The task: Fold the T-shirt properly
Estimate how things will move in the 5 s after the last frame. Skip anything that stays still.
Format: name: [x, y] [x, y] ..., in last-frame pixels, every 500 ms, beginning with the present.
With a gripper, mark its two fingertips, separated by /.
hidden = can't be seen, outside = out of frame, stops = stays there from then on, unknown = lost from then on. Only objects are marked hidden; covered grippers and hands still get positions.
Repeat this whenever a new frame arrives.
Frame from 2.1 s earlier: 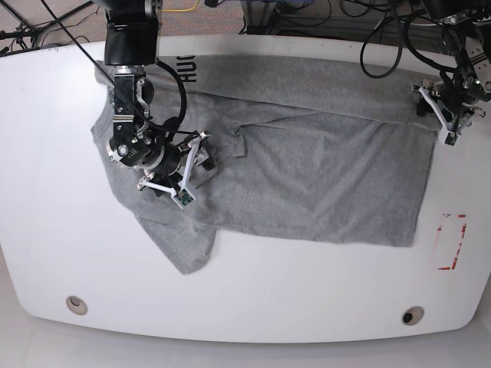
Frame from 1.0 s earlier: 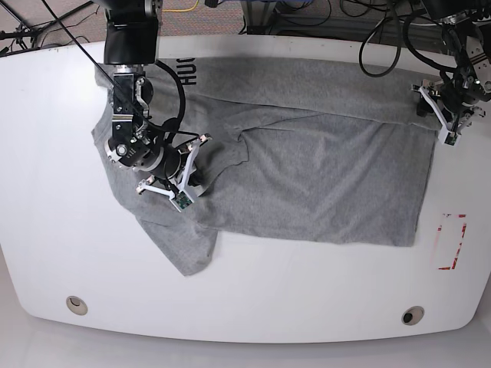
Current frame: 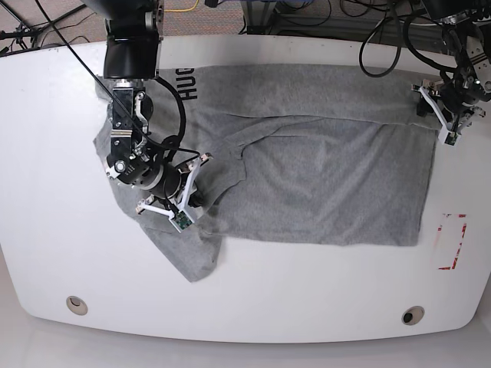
grey T-shirt: [263, 158] [263, 158] [263, 158] [263, 158] [263, 158] [264, 159] [265, 158] [265, 154] [264, 146] [263, 138] [260, 131]
robot's left gripper: [439, 126]/[421, 120] [439, 126]/[421, 120] [441, 126]/[422, 120] [448, 132]/[429, 126] [448, 132]/[429, 126] [469, 130]/[442, 125] [460, 112]/[433, 107] [439, 112]/[429, 110] [435, 94]/[432, 94] [436, 84]/[433, 83] [443, 87]/[427, 81]
robot's right gripper: [202, 205]/[201, 205] [209, 196]/[189, 209] [155, 162]/[121, 174] [122, 112]/[89, 120] [130, 98]/[98, 105] [130, 102]/[116, 104] [130, 102]/[118, 104] [129, 102]/[119, 103] [125, 99]/[122, 100] [119, 72]/[117, 73] [117, 66]/[100, 69]

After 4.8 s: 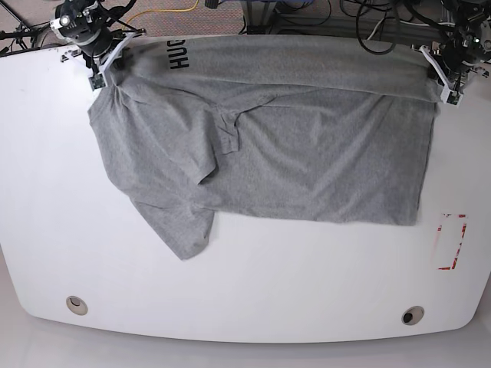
robot's left gripper: [437, 84]/[432, 82] [452, 95]/[425, 86] [468, 114]/[441, 104] [475, 123]/[447, 115] [464, 126]/[436, 116] [465, 124]/[437, 114] [464, 122]/[436, 113] [465, 128]/[437, 119] [466, 135]/[438, 126] [468, 139]/[440, 131] [468, 141]/[440, 132]
robot's right gripper: [117, 69]/[115, 70] [116, 77]/[82, 84] [116, 94]/[82, 101] [117, 91]/[84, 98] [118, 111]/[84, 118] [111, 81]/[78, 88] [102, 75]/[68, 84] [98, 108]/[64, 116] [113, 173]/[80, 177] [119, 210]/[90, 209] [142, 204]/[115, 205]

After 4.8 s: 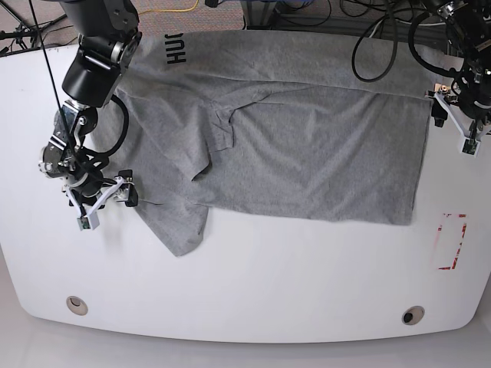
robot's left gripper: [468, 139]/[440, 131] [469, 144]/[441, 136] [469, 144]/[441, 136] [469, 144]/[441, 136] [468, 145]/[440, 137] [458, 181]/[431, 181] [435, 216]/[402, 224] [425, 217]/[394, 227] [419, 220]/[388, 228] [408, 221]/[398, 223] [403, 221]/[402, 221]
robot's right gripper: [134, 208]/[106, 209] [143, 198]/[116, 200] [150, 215]/[123, 215] [152, 214]/[140, 214] [154, 217]/[153, 217] stops

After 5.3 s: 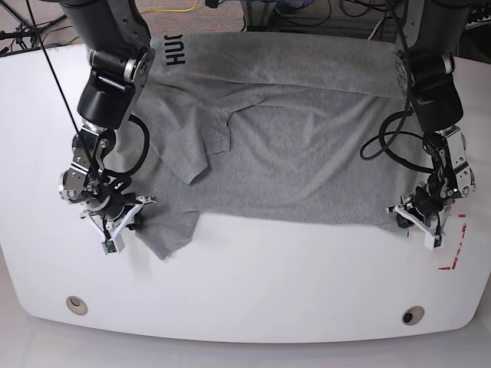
grey T-shirt: [256, 132] [252, 136] [250, 137] [249, 125] [248, 113] [248, 103] [248, 99] [249, 96] [249, 96] [249, 96] [248, 100]
robot's left gripper: [405, 229]/[404, 229] [405, 223]/[404, 223] [411, 218]/[410, 218] [416, 201]/[415, 201] [416, 163]/[414, 163] [412, 133]/[411, 132] [411, 117]/[409, 117] [426, 108]/[396, 97] [422, 134]/[388, 123] [415, 115]/[384, 107] [406, 107]/[392, 103]
robot's right gripper: [139, 227]/[138, 227] [122, 238]/[122, 238] [105, 226]/[105, 226] [95, 196]/[94, 197] [96, 162]/[95, 163] [99, 138]/[98, 138] [105, 116]/[97, 119] [109, 113]/[81, 119] [114, 133]/[86, 136] [127, 114]/[102, 118] [120, 108]/[115, 109]

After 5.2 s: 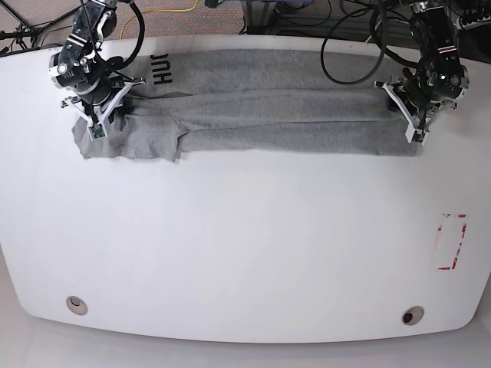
robot's right gripper: [119, 113]/[113, 114] [94, 111]/[87, 112] [90, 126]/[62, 130] [93, 126]/[65, 129] [108, 144]/[88, 147] [139, 136]/[129, 139] [100, 114]/[90, 115] [110, 123]/[100, 125] [128, 134]/[118, 136] [123, 104]/[113, 106] [121, 113]/[111, 116]

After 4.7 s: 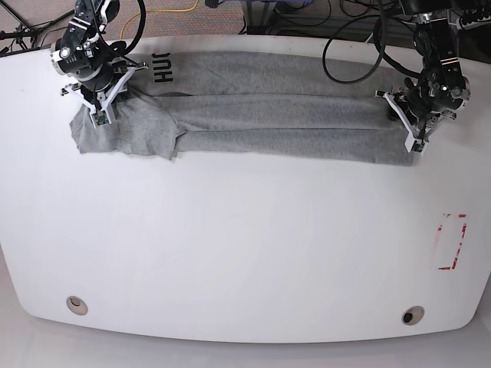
grey T-shirt: [245, 106] [245, 106] [245, 106] [246, 107] [247, 107] [247, 107] [247, 107] [247, 107] [240, 109] [223, 109] [211, 109]
robot's left gripper: [405, 126]/[393, 122] [405, 126]/[392, 122] [406, 128]/[393, 124] [438, 147]/[410, 143] [446, 138]/[422, 139] [427, 134]/[405, 135] [416, 136]/[396, 136] [404, 131]/[402, 131] [385, 148]/[383, 147] [333, 137]/[330, 135] [290, 144]/[287, 142]
robot's right gripper: [123, 101]/[114, 103] [127, 125]/[117, 127] [139, 118]/[129, 120] [142, 120]/[133, 122] stops

